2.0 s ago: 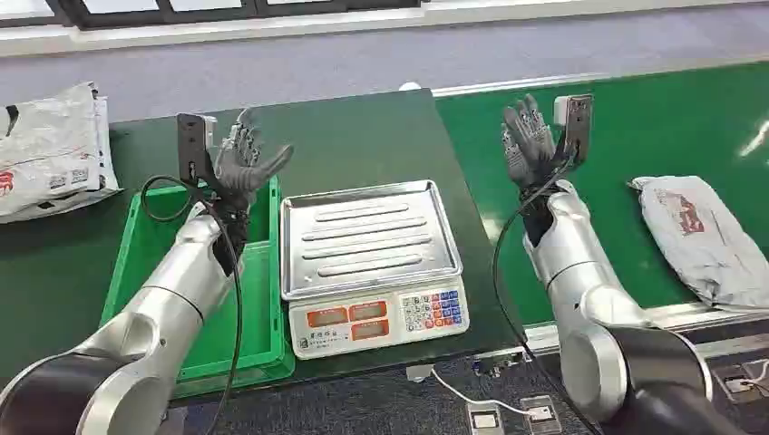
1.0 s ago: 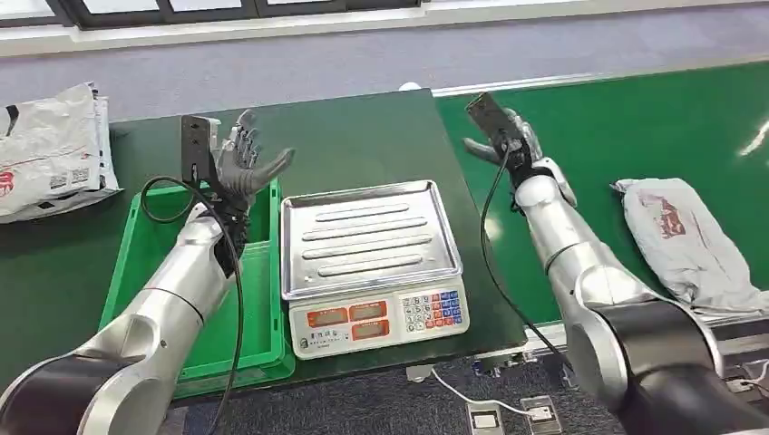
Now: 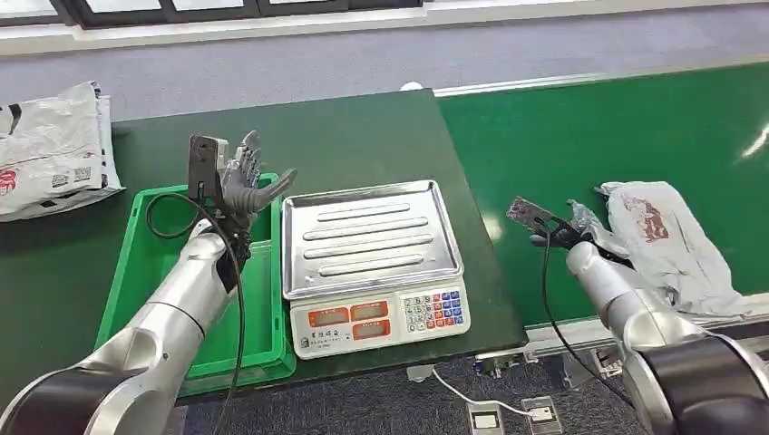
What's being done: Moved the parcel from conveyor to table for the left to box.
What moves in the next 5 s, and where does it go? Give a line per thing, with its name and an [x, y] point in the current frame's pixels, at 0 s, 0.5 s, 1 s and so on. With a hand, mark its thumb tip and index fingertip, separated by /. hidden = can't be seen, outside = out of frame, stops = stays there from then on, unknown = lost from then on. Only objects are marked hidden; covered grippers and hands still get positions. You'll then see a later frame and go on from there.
grey plastic parcel: [669, 246] [660, 248] [651, 250] [640, 252] [629, 253] [618, 255] [620, 258] [622, 262] [620, 266] [610, 272] [594, 268]
left robot hand: [294, 171]/[255, 132] [294, 171]/[255, 132] [293, 174]/[255, 135] [292, 180]/[254, 141] [293, 185]/[256, 146] [294, 190]/[257, 150] [294, 192]/[257, 153] [294, 194]/[256, 156] [293, 197]/[254, 159] stops
right robot hand: [532, 239]/[571, 201] [534, 242]/[572, 204] [533, 247]/[572, 211] [530, 258]/[568, 224] [528, 272]/[563, 236] [525, 286]/[559, 249] [548, 287]/[582, 257] [570, 288]/[606, 264] [583, 286]/[617, 272] [582, 281]/[610, 278] [570, 282]/[592, 272]

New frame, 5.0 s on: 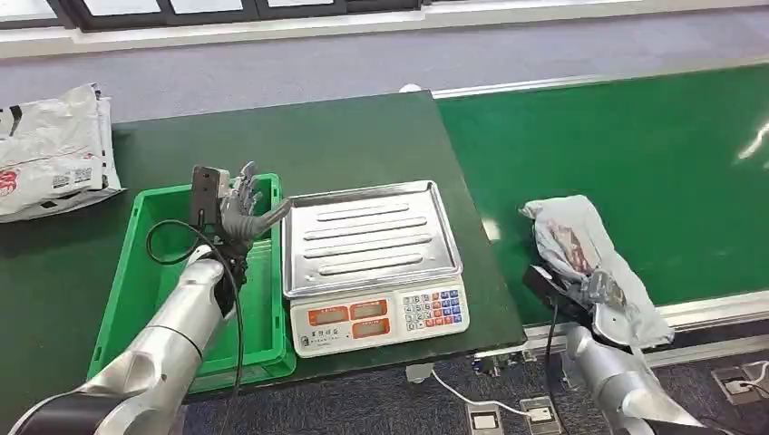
grey plastic parcel: [594, 268] [552, 168] [508, 154] [461, 131] [414, 108] [379, 75] [361, 89] [320, 123] [323, 168] [330, 198] [335, 203]
left robot hand: [290, 202]/[252, 163] [290, 203]/[250, 166] [296, 181]/[256, 142] [297, 175]/[257, 136] [298, 169]/[258, 130] [298, 165]/[257, 125] [292, 132]/[249, 91] [292, 131]/[249, 90] [292, 132]/[250, 92] [291, 134]/[250, 95] [289, 137]/[247, 99]
right robot hand: [570, 282]/[592, 272] [559, 209]/[578, 190] [523, 187]/[542, 168] [477, 167]/[496, 146] [432, 147]/[449, 123] [398, 118]/[419, 94] [380, 120]/[402, 93] [349, 148]/[371, 125] [347, 185]/[367, 163] [354, 213]/[371, 187] [364, 223]/[380, 188]

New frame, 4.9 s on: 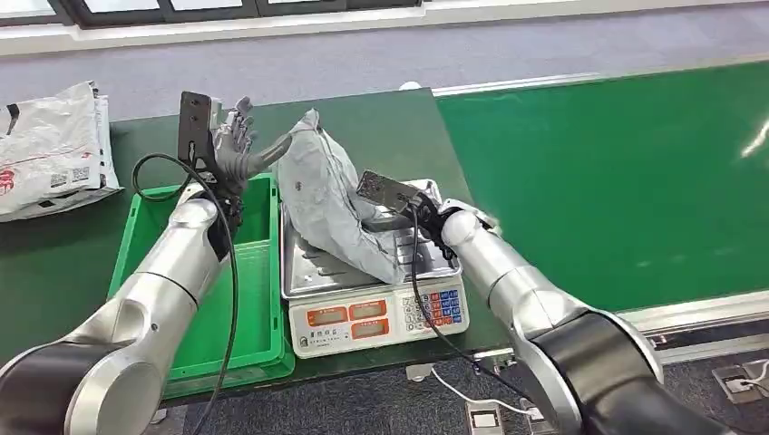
grey plastic parcel: [335, 203] [336, 203] [344, 191] [369, 197] stops
left robot hand: [290, 137]/[248, 99] [288, 138]/[246, 100] [288, 147]/[245, 108] [294, 150]/[252, 111] [297, 152]/[256, 111] [309, 162]/[271, 118] [334, 189]/[308, 135] [354, 215]/[346, 151] [362, 240]/[372, 166] [359, 257]/[384, 176] [363, 257]/[383, 205]
right robot hand: [364, 224]/[380, 189] [365, 221]/[383, 184] [415, 144]/[455, 103] [460, 79]/[515, 38] [465, 68]/[523, 23] [493, 62]/[556, 20] [521, 63]/[588, 27] [519, 73]/[584, 36] [507, 81]/[568, 42] [497, 84]/[556, 43] [483, 92]/[538, 51]

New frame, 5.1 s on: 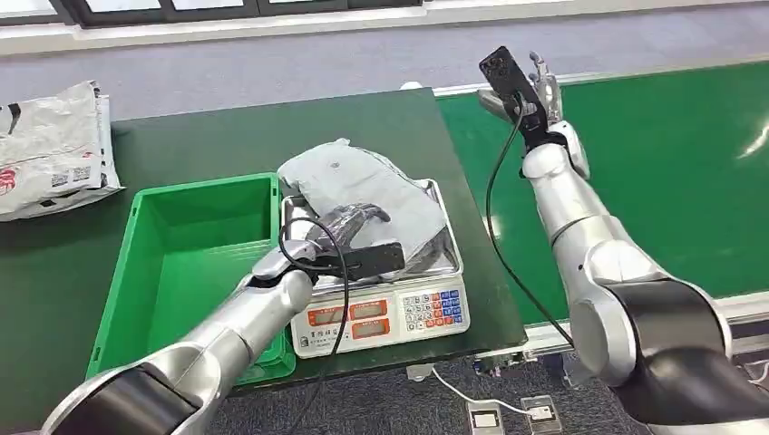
left robot hand: [364, 256]/[382, 211] [362, 248]/[371, 211] [343, 187]/[347, 170] [350, 175]/[338, 129] [352, 185]/[329, 121] [348, 209]/[323, 154] [382, 257]/[375, 197] [390, 270]/[391, 209] [390, 274]/[397, 213] [385, 275]/[396, 222] [362, 257]/[370, 235]
right robot hand: [479, 94]/[533, 53] [476, 95]/[530, 56] [474, 105]/[528, 68] [474, 114]/[527, 77] [476, 114]/[527, 81] [496, 102]/[541, 78] [490, 95]/[534, 73] [487, 95]/[531, 73] [484, 97]/[529, 74] [481, 99]/[527, 75] [478, 100]/[525, 77]

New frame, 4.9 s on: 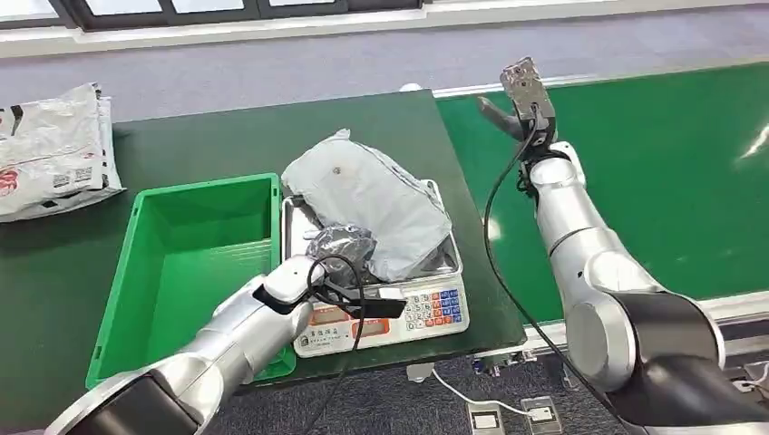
left robot hand: [364, 266]/[373, 244] [354, 222]/[362, 201] [344, 177]/[352, 159] [348, 188]/[358, 140] [366, 252]/[380, 189] [371, 274]/[398, 215] [374, 277]/[404, 220] [366, 270]/[385, 235] [358, 263]/[369, 244] [356, 249]/[365, 228] [352, 189]/[357, 168]
right robot hand: [478, 99]/[525, 76] [478, 106]/[523, 82] [478, 113]/[520, 88] [477, 117]/[518, 92] [475, 120]/[517, 94] [475, 122]/[516, 97] [472, 124]/[514, 98] [470, 124]/[512, 99] [469, 127]/[511, 101] stops

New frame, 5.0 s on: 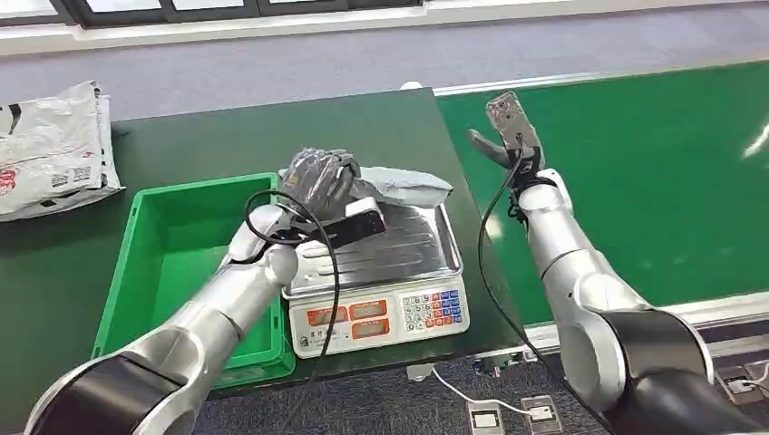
grey plastic parcel: [371, 187] [298, 151] [259, 165] [220, 179] [191, 191] [180, 197] [189, 195] [224, 189] [260, 184] [281, 182] [280, 186]
left robot hand: [352, 189]/[357, 168] [260, 153]/[257, 130] [210, 170]/[213, 154] [161, 187]/[169, 178] [123, 207]/[137, 199] [107, 218]/[133, 205] [116, 196]/[150, 190] [175, 169]/[181, 146] [233, 142]/[211, 103] [275, 151]/[248, 101] [293, 212]/[295, 162]
right robot hand: [470, 132]/[511, 107] [475, 139]/[515, 115] [476, 143]/[516, 119] [477, 146]/[517, 122] [478, 148]/[518, 124] [477, 150]/[518, 126] [479, 152]/[518, 127] [477, 156]/[516, 131] [475, 160]/[514, 135] [472, 163]/[512, 138] [469, 165]/[509, 140]

